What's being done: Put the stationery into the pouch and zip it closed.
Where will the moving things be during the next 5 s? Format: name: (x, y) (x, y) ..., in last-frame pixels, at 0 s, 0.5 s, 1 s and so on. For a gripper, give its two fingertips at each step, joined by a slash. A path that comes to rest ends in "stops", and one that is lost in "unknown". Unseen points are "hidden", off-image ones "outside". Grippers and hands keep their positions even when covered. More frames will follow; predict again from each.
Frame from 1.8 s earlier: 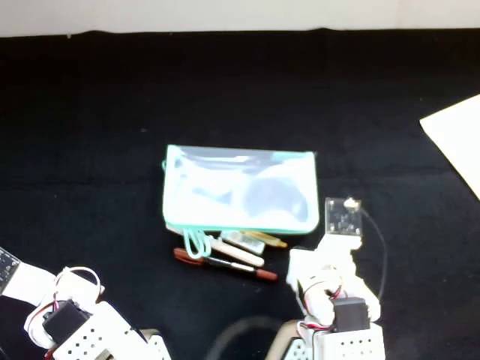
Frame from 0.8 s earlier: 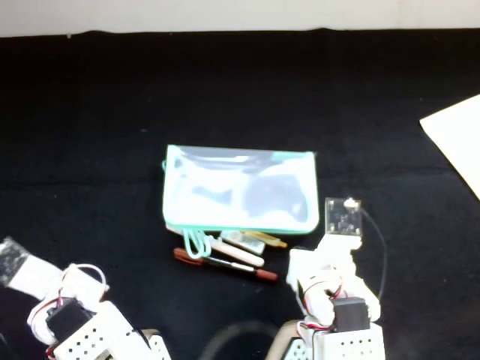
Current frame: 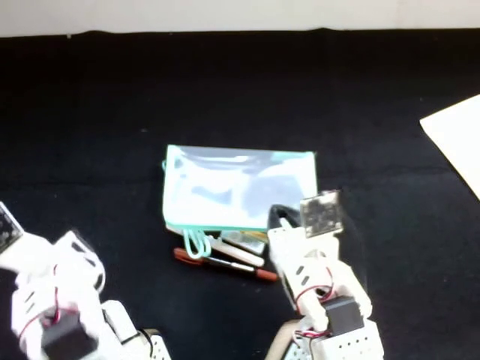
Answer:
clear zipper pouch with mint trim: (240, 191) (240, 191) (240, 191) (240, 191) (241, 189) (241, 184) (243, 182) (244, 179) (248, 181) (249, 182) (251, 177)
red capped pen: (225, 265) (225, 265) (225, 265) (225, 265) (225, 265) (225, 265) (224, 267) (215, 282) (211, 289) stops
white pen: (215, 245) (215, 245) (215, 245) (215, 245) (215, 245) (215, 245) (214, 243) (199, 238) (197, 239) stops
left gripper: (87, 247)/(83, 252) (92, 231)/(88, 235) (97, 215)/(93, 217) (84, 206)/(80, 209) (59, 208)/(55, 211) (59, 208)/(55, 211) (65, 214)/(60, 218) stops
right gripper: (272, 206)/(279, 205) (241, 222)/(252, 215) (209, 237)/(226, 224) (189, 248)/(212, 231) (187, 247)/(216, 231) (187, 241)/(210, 228) (193, 250)/(210, 240) (190, 239)/(206, 229) (187, 236)/(210, 223) (185, 245)/(213, 228) (185, 238)/(206, 226)

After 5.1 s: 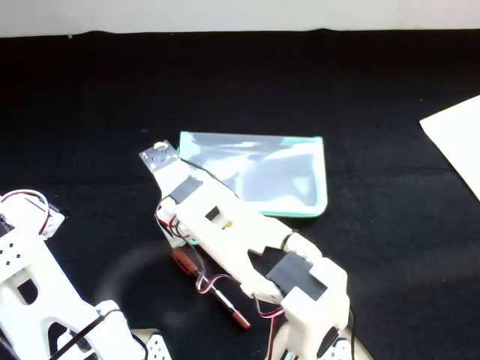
clear zipper pouch with mint trim: (251, 175) (251, 175) (253, 179) (259, 190) (236, 156) (228, 146) (226, 144) (224, 143) (222, 140) stops
left gripper: (66, 214)/(61, 218) (66, 214)/(61, 218) (66, 214)/(61, 218) (66, 214)/(61, 218) (109, 214)/(104, 216) (130, 186)/(124, 189) (142, 151)/(135, 156) (154, 116)/(146, 124) (173, 83)/(157, 101) (180, 57)/(163, 83) (181, 68)/(166, 88)
right gripper: (185, 236)/(204, 225) (185, 233)/(195, 227) (172, 209)/(181, 203) (155, 172)/(164, 170) (172, 95)/(186, 93) (182, 81)/(197, 79) (189, 84)/(204, 83) (195, 88)/(211, 88) (197, 110)/(213, 107) (193, 123)/(210, 119) (193, 124)/(210, 119)

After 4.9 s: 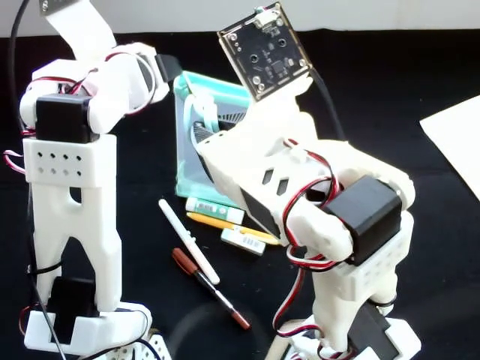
clear zipper pouch with mint trim: (221, 141) (217, 138) (213, 133) (206, 123) (200, 125) (194, 129) (191, 132) (186, 132) (179, 131) (172, 133) (170, 146)
left gripper: (181, 67)/(165, 87) (182, 70)/(170, 90) (181, 70)/(173, 89) (159, 87)/(156, 95) (145, 97)/(143, 103) (131, 103)/(129, 108) (125, 106)/(122, 111) (122, 104)/(120, 109) (118, 99)/(116, 104) stops
right gripper: (193, 124)/(210, 119) (193, 124)/(210, 119) (193, 124)/(210, 119) (219, 109)/(233, 104) (274, 74)/(289, 71) (316, 54)/(330, 53) (330, 51)/(344, 51) (325, 70)/(337, 68) (312, 100)/(322, 97) (288, 141)/(297, 136) (232, 201)/(240, 197)

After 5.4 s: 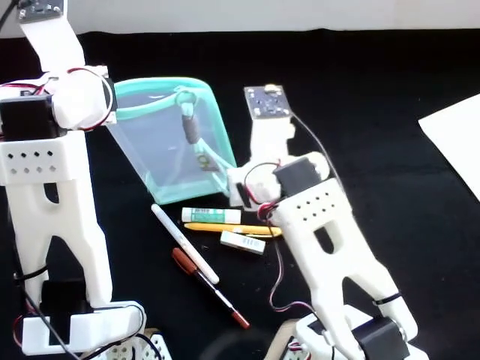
yellow pen: (236, 229) (236, 229) (236, 229) (236, 229) (236, 229) hidden (235, 233) (230, 205) (247, 105) (204, 75) (162, 45)
white eraser: (243, 242) (243, 242) (243, 242) (243, 242) (243, 242) hidden hidden hidden (240, 132) (197, 104) (154, 75)
left gripper: (117, 96)/(115, 101) (118, 96)/(115, 101) (117, 96)/(115, 101) (118, 96)/(115, 101) (118, 96)/(115, 101) (115, 94)/(113, 100) (115, 95)/(113, 101) (114, 95)/(112, 101) (107, 105)/(105, 110) (118, 107)/(116, 113) (129, 110)/(127, 115)
right gripper: (228, 187)/(236, 183) (245, 178)/(253, 176) (234, 196)/(247, 186) (236, 207)/(291, 142) (251, 263)/(281, 216) (245, 259)/(259, 212) (237, 249)/(245, 229) (227, 223)/(239, 209) (228, 139)/(259, 129) (184, 113)/(216, 103) (141, 86)/(173, 77)

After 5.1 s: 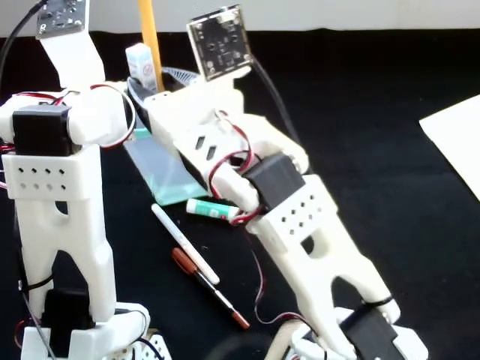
clear zipper pouch with mint trim: (176, 144) (187, 146) (193, 146) (196, 145) (194, 147) (192, 146) (189, 140) (167, 137) (143, 135) (137, 137) (137, 139)
yellow pen: (151, 38) (164, 53) (170, 74) (185, 141) (188, 173) (187, 171) (187, 168) (162, 164) (135, 161) stops
white eraser: (143, 67) (157, 81) (164, 99) hidden (169, 187) (169, 186) (169, 184) (144, 180) (115, 176) stops
left gripper: (132, 110)/(130, 115) (142, 111)/(140, 116) (147, 112)/(145, 117) (150, 112)/(148, 117) (146, 112)/(144, 117) (145, 107)/(142, 113) (145, 97)/(143, 103) (127, 94)/(125, 99) (107, 92)/(105, 97) (100, 96)/(98, 102) (99, 100)/(97, 106)
right gripper: (129, 79)/(161, 70) (145, 91)/(176, 83) (152, 107)/(182, 98) (156, 113)/(196, 102) (274, 60)/(297, 55) (326, 109)/(339, 105) (293, 213)/(308, 203) (255, 230)/(280, 205) (218, 233)/(254, 192) (210, 229)/(237, 188) (210, 229)/(233, 195)

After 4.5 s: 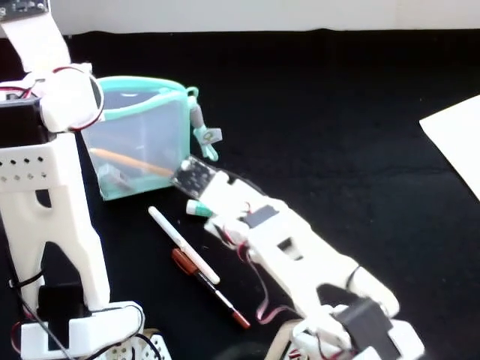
red capped pen: (211, 288) (211, 289) (210, 291) (206, 295) (206, 295) (206, 295) (206, 295) (205, 298) stops
white pen: (184, 245) (185, 246) (184, 247) (179, 252) (179, 252) (179, 252) (181, 253) (196, 257) (210, 261) (200, 188) (190, 115)
green and white glue stick: (215, 211) (215, 217) (215, 233) (219, 276) (219, 276) hidden hidden hidden hidden hidden hidden
left gripper: (101, 96)/(98, 101) (99, 100)/(97, 105) (98, 103)/(96, 109) (98, 103)/(96, 109) (98, 103)/(96, 109) (98, 103)/(96, 109) (98, 104)/(96, 109) (97, 105)/(95, 110) (97, 106)/(95, 112) (100, 106)/(98, 111) (103, 105)/(101, 110)
right gripper: (210, 229)/(237, 187) (210, 229)/(233, 194) (210, 232)/(228, 205) (209, 240)/(221, 225) (199, 246)/(222, 225) (186, 278)/(218, 254) (197, 279)/(235, 256) (201, 274)/(226, 258) (204, 269)/(216, 261) (197, 182)/(214, 174) (190, 94)/(213, 88)

